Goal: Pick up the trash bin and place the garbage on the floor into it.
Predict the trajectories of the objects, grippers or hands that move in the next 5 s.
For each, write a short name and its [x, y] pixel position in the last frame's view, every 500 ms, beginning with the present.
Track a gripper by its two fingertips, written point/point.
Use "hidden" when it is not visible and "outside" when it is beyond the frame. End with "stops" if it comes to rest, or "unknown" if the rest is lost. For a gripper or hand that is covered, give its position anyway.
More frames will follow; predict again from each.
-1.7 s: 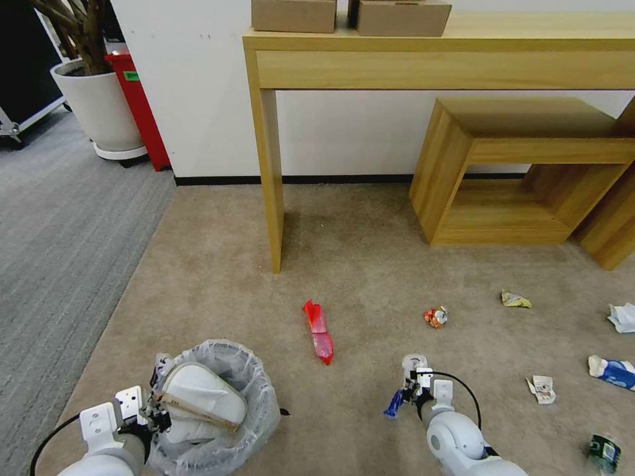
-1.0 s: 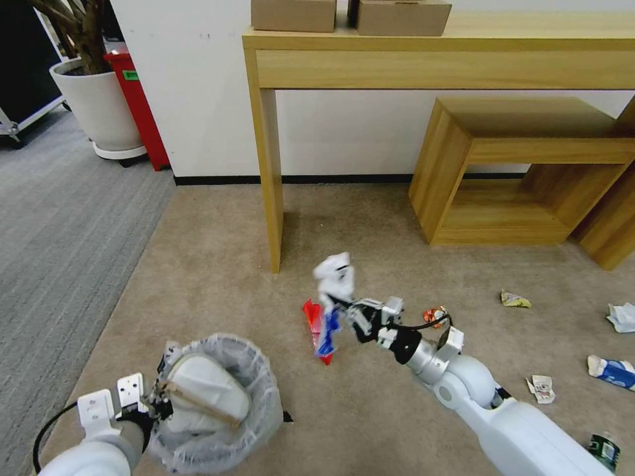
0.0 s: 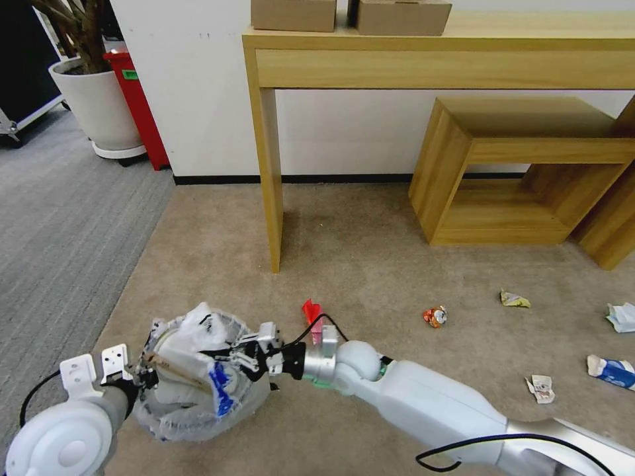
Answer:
trash bin with plastic liner: [201, 376] [201, 376] [201, 377] [203, 374] [206, 366] [205, 356] [201, 356] [200, 362] [201, 365] [201, 369] [201, 373]
white and blue wrapper: [210, 354] [211, 350] [230, 372] [228, 380] [223, 377] [222, 367] [218, 367] [218, 372] [220, 375] [220, 379] [220, 384]
robot's left gripper: [153, 368]/[153, 368] [152, 366]/[152, 366] [153, 370]/[154, 370] [153, 370]/[153, 370] [157, 360]/[157, 360] [158, 346]/[159, 346] [156, 345]/[156, 345] [154, 351]/[154, 351] [154, 355]/[154, 355] [155, 361]/[155, 361] [156, 362]/[156, 362]
robot's right gripper: [199, 350]/[198, 350] [200, 341]/[196, 351] [219, 321]/[205, 354] [253, 254]/[230, 286] [347, 226]/[318, 245] [402, 266]/[368, 270] [381, 293]/[349, 295] [336, 298]/[306, 303] [330, 307]/[301, 313] [323, 312]/[294, 318] [327, 317]/[299, 324]

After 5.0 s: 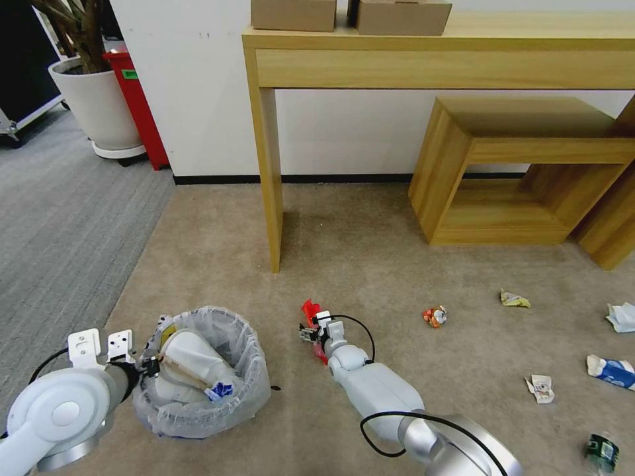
red plastic wrapper: [319, 332] [319, 332] [310, 302] [300, 265] [283, 245] [240, 293] [196, 342] [201, 346] stops
robot's right gripper: [327, 317]/[299, 324] [328, 321]/[302, 328] [316, 323]/[305, 326] [308, 293]/[308, 293] [268, 239]/[268, 239] [188, 323]/[188, 323] [186, 339]/[186, 340] [202, 325]/[192, 340] [215, 309]/[192, 343] [227, 268]/[203, 295] [354, 237]/[321, 243]

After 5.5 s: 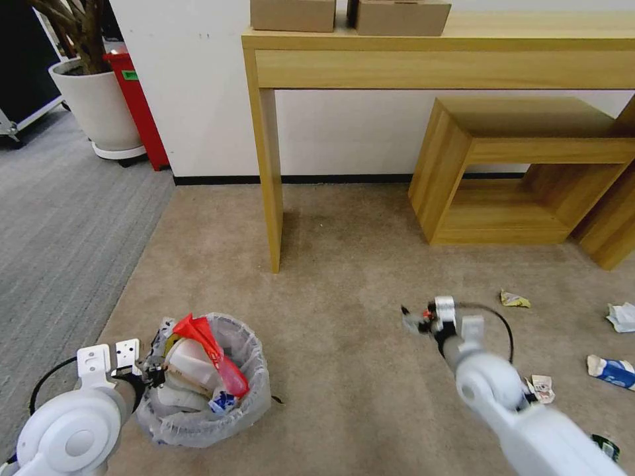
trash bin with plastic liner: [203, 381] [207, 382] [207, 382] [206, 381] [206, 381] [206, 382] [208, 383] [209, 384] [210, 385] [210, 389] [209, 394]
white and blue wrapper: [223, 396] [227, 400] [227, 400] [226, 399] [226, 400] [225, 401] [227, 402] [229, 403] [230, 405] [230, 410] [229, 415]
red plastic wrapper: [212, 353] [216, 354] [216, 354] [216, 354] [216, 355] [216, 355] [218, 356] [219, 356] [220, 358] [221, 361] [219, 366]
plastic bottle with green label: [601, 469] [601, 469] [598, 466] [558, 427] [507, 391] [456, 355] [452, 360] [447, 364] [445, 372] [452, 393] [452, 393]
crumpled orange wrapper: [435, 317] [435, 317] [433, 316] [401, 305] [356, 299] [312, 293] [304, 300] [297, 307] [291, 315] [291, 330] [291, 330]
robot's left gripper: [158, 367]/[158, 367] [162, 367]/[162, 367] [163, 366]/[163, 366] [163, 366]/[163, 366] [163, 368]/[163, 368] [164, 368]/[164, 368] [164, 365]/[164, 365] [165, 367]/[165, 367] [166, 370]/[166, 370] [166, 373]/[166, 373] [164, 379]/[164, 379]
robot's right gripper: [438, 303]/[400, 303] [476, 370]/[433, 368] [470, 395]/[428, 396] [465, 393]/[423, 395] [464, 383]/[422, 385] [471, 372]/[428, 373] [480, 341]/[436, 344] [467, 343]/[425, 345] [465, 341]/[423, 344] [478, 337]/[435, 339] [496, 340]/[454, 342]

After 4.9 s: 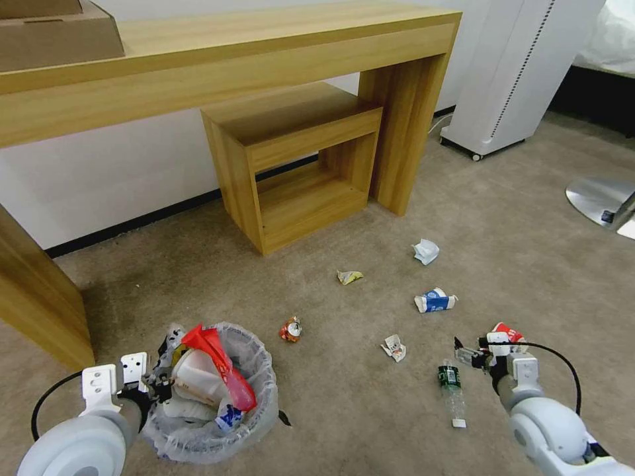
trash bin with plastic liner: [209, 393] [205, 400] [198, 421] [198, 421] [197, 422] [196, 423] [194, 421] [193, 419] [193, 413] [200, 393] [203, 389]
white and blue wrapper: [229, 414] [227, 418] [219, 444] [219, 444] [216, 445] [216, 446] [214, 443] [213, 441] [213, 435] [221, 411] [224, 408]
red plastic wrapper: [220, 365] [215, 371] [209, 396] [209, 396] [207, 396] [206, 397] [205, 395] [204, 393] [204, 386] [208, 363] [213, 357]
plastic bottle with green label: [452, 393] [452, 393] [452, 393] [452, 393] [452, 393] [452, 388] [450, 365] [447, 342] [426, 315] [328, 271] [252, 293]
robot's left gripper: [164, 378]/[165, 378] [159, 386]/[159, 386] [152, 411]/[152, 411] [151, 412]/[152, 412] [150, 412]/[150, 412] [149, 416]/[149, 416] [147, 419]/[147, 419] [148, 416]/[148, 416] [144, 403]/[144, 403] [146, 379]/[147, 379] [156, 373]/[156, 373]
robot's right gripper: [497, 337]/[455, 339] [478, 356]/[441, 360] [468, 383]/[433, 389] [477, 387]/[441, 391] [469, 381]/[434, 385] [468, 387]/[433, 392] [461, 384]/[432, 388] [447, 371]/[438, 372] [426, 289]/[422, 290] [320, 254]/[317, 257] [246, 279]/[244, 283]

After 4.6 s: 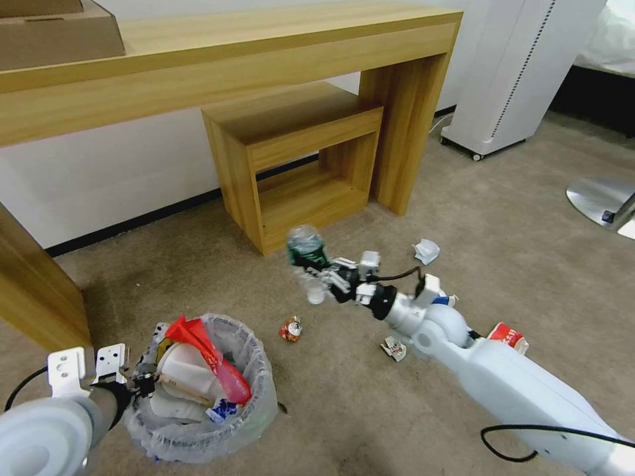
trash bin with plastic liner: [201, 389] [204, 389] [202, 391] [198, 394] [195, 397] [192, 395] [190, 375] [192, 369] [193, 377] [192, 383] [187, 388]
white and blue wrapper: [222, 407] [225, 408] [220, 413] [214, 418] [212, 421] [210, 418] [207, 399] [209, 394] [209, 403] [208, 408] [204, 412]
red plastic wrapper: [208, 358] [214, 357] [214, 358] [212, 360] [209, 362] [207, 360] [205, 340] [208, 337] [206, 344] [203, 348] [198, 352]
plastic bottle with green label: [309, 263] [238, 300] [221, 334] [216, 367] [214, 380] [212, 383] [210, 364] [206, 376] [203, 393] [198, 398] [192, 403]
robot's left gripper: [151, 377]/[151, 377] [156, 373]/[156, 373] [153, 375]/[153, 375] [150, 380]/[150, 380] [143, 380]/[143, 380] [143, 383]/[144, 383] [141, 364]/[142, 364] [145, 356]/[145, 356] [143, 369]/[143, 369] [142, 374]/[143, 374] [130, 382]/[130, 382]
robot's right gripper: [300, 253]/[298, 256] [229, 288]/[227, 293] [168, 350]/[166, 356] [194, 338]/[184, 363] [213, 264]/[195, 301] [299, 209]/[281, 229] [413, 237]/[382, 245] [460, 302]/[424, 304] [450, 325]/[411, 324] [431, 323]/[393, 326] [399, 315]/[364, 324]

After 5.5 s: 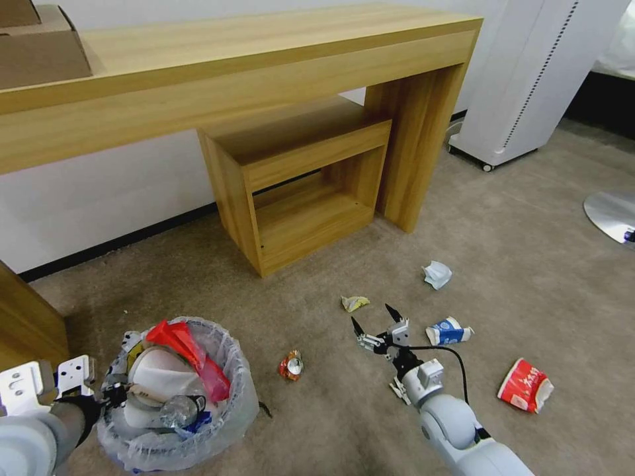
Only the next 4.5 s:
trash bin with plastic liner: [179, 394] [168, 401] [157, 412] [155, 413] [153, 418] [152, 419] [150, 419] [146, 423] [143, 430] [140, 433]
white and blue wrapper: [195, 419] [187, 428] [178, 440] [176, 443] [175, 446] [173, 447] [172, 447] [168, 453] [166, 459] [163, 463]
red plastic wrapper: [192, 358] [182, 366] [172, 377] [171, 379] [169, 384] [168, 384] [168, 383] [164, 388] [161, 394] [158, 398]
plastic bottle with green label: [184, 411] [175, 419] [165, 432] [164, 434] [163, 438] [162, 439] [160, 438] [156, 444] [154, 451] [152, 454]
robot's left gripper: [123, 388]/[123, 388] [110, 400]/[110, 400] [98, 414]/[98, 413] [97, 414]/[97, 414] [94, 418]/[95, 418] [95, 426]/[95, 426] [94, 416]/[94, 416] [85, 421]/[85, 421] [83, 432]/[84, 432] [79, 432]/[80, 432]
robot's right gripper: [385, 304]/[351, 317] [363, 311]/[333, 327] [348, 328]/[319, 344] [316, 329]/[286, 342] [307, 342]/[276, 353] [307, 345]/[276, 355] [303, 351]/[272, 361] [301, 356]/[270, 367] [298, 358]/[268, 370] [289, 358]/[273, 364]

